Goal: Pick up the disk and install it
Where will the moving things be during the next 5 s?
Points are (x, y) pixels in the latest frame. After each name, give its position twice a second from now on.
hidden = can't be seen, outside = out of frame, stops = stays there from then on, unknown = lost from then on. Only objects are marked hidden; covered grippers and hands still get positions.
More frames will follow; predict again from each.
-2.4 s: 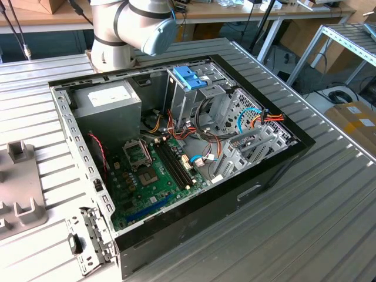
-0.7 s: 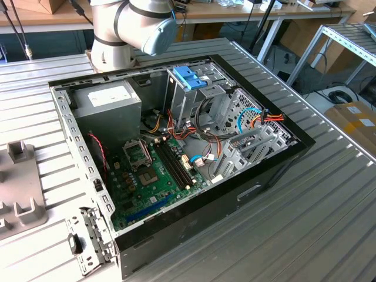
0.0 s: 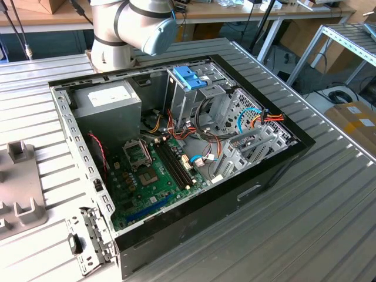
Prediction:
hard disk in blue caddy: (3, 52) (3, 51) (4, 50) (4, 49) (4, 48) (4, 47) (5, 46) (5, 44) (6, 43) stops

